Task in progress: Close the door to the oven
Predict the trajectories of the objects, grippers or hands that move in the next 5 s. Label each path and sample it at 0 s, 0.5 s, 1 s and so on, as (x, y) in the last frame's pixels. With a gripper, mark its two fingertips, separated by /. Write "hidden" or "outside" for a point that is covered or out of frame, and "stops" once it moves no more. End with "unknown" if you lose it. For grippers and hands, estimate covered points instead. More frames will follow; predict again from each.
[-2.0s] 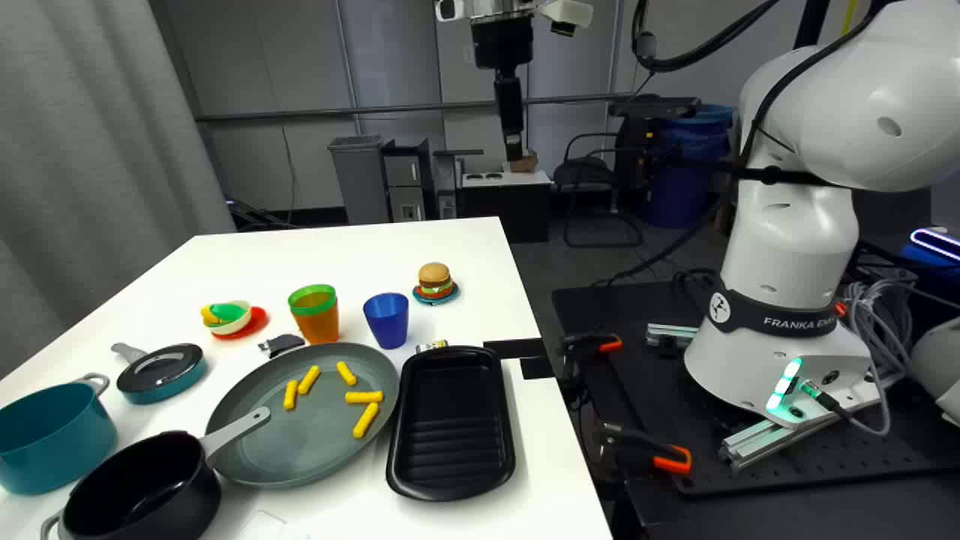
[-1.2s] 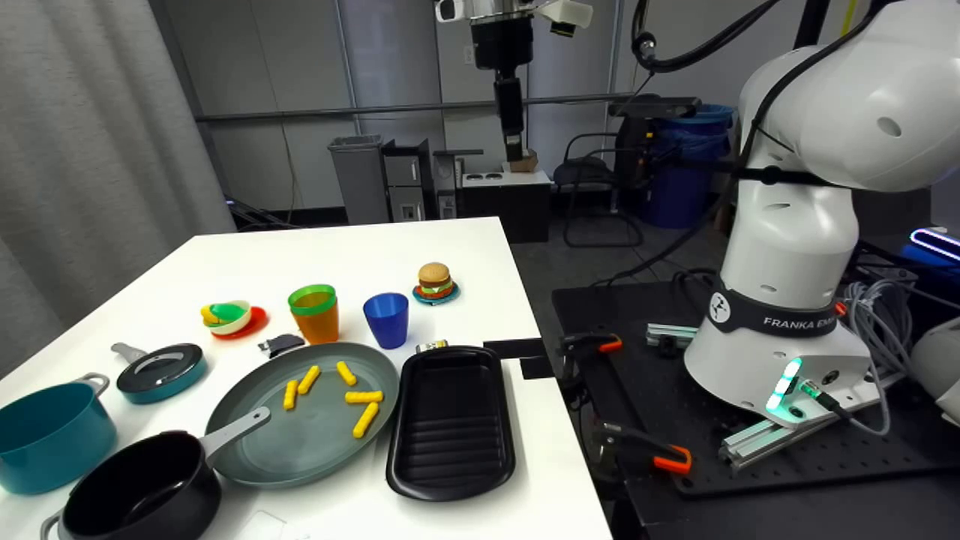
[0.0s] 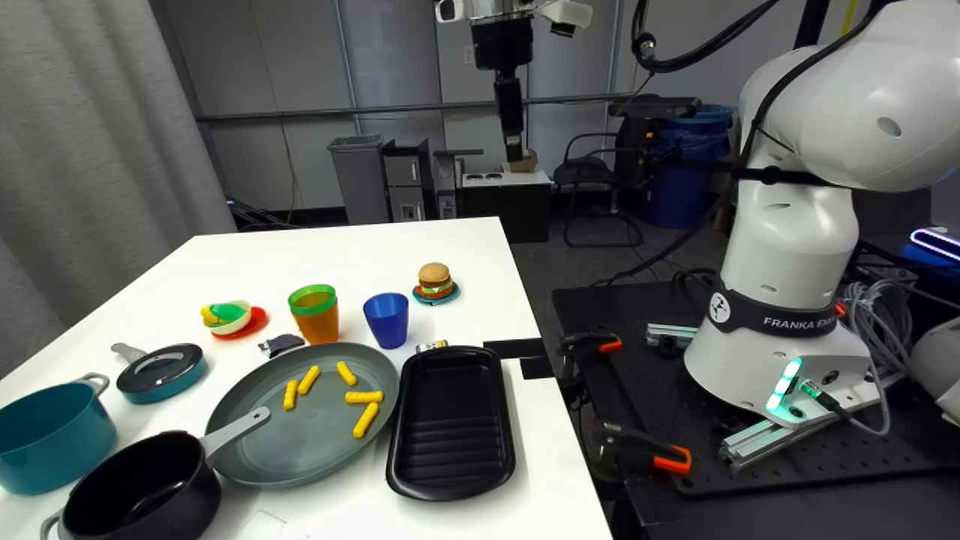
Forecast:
gripper: (510, 142)/(514, 159) (510, 142)/(514, 159) (450, 142)/(448, 156) (307, 148)/(306, 150) (130, 204)/(128, 205) (144, 196)/(119, 210) (144, 196)/(120, 210) (150, 198)/(104, 225) (135, 242)/(134, 243) (174, 292)/(173, 293) (214, 331)/(213, 331)

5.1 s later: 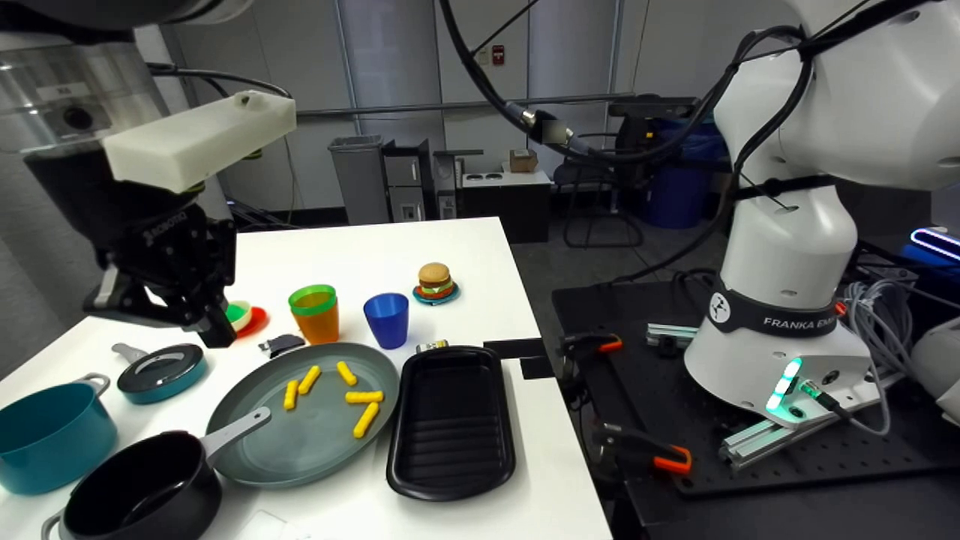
gripper: (223, 339)/(222, 340) (258, 374)/(257, 375) (262, 401)/(262, 401) (227, 445)/(226, 446) (238, 514)/(237, 514) outside outside outside outside outside outside

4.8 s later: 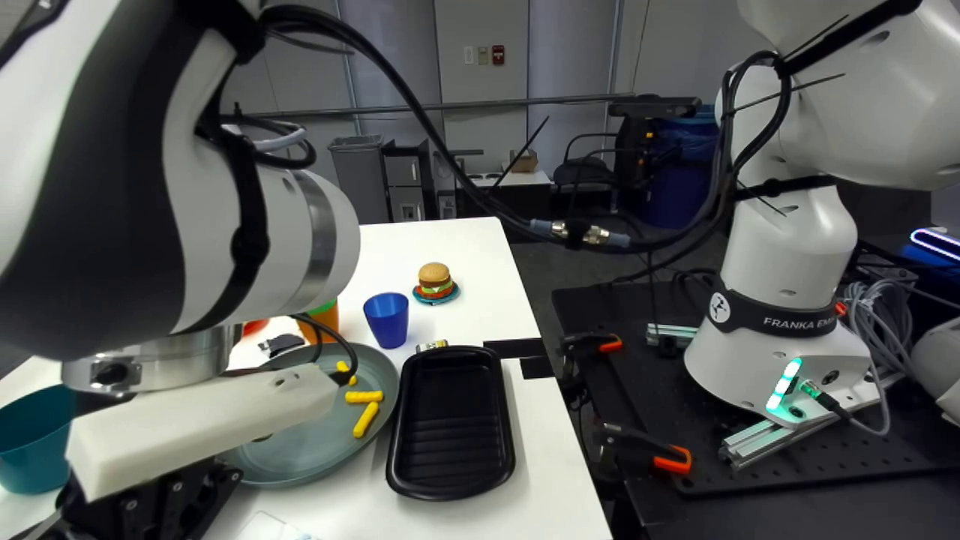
gripper: outside outside outside outside outside outside (214, 515)/(213, 515) (250, 492)/(249, 492) (268, 488)/(267, 488) (284, 489)/(283, 489) (290, 501)/(289, 501)

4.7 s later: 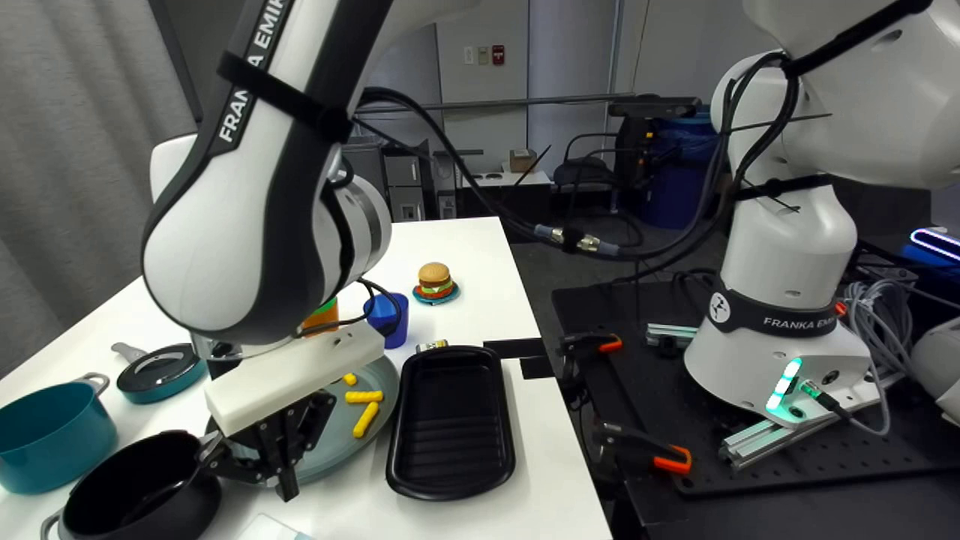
transparent toy oven door: (274, 530) (274, 530) (274, 530) (268, 530) (221, 531) hidden hidden hidden hidden hidden hidden
gripper: (290, 494)/(289, 494) (283, 505)/(282, 506) (275, 507)/(274, 507) (275, 515)/(274, 516) (223, 524)/(222, 525) outside outside (130, 503)/(129, 504) (158, 444)/(157, 445) (222, 392)/(221, 393) (324, 340)/(323, 341)

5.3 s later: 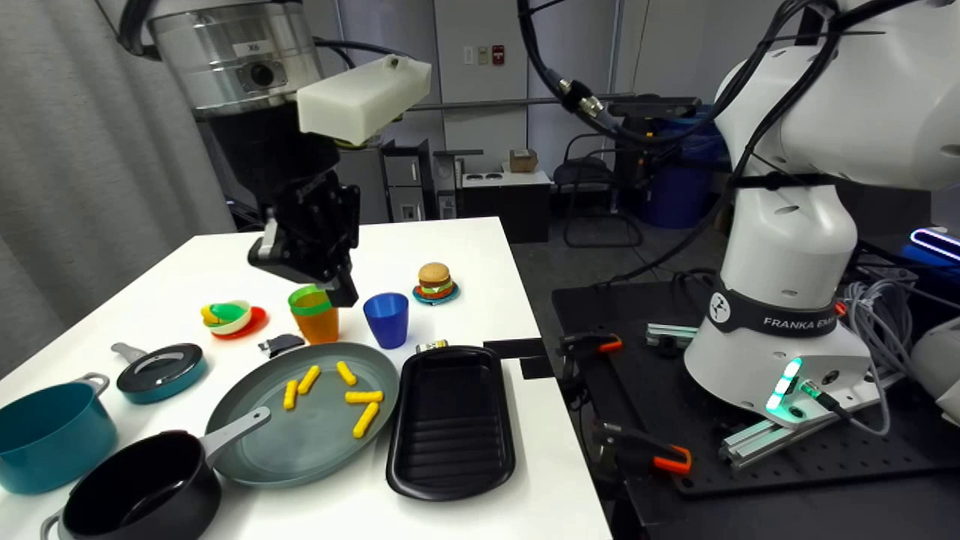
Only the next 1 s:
gripper: (345, 300)/(345, 301) (342, 281)/(342, 281) (344, 271)/(334, 286)

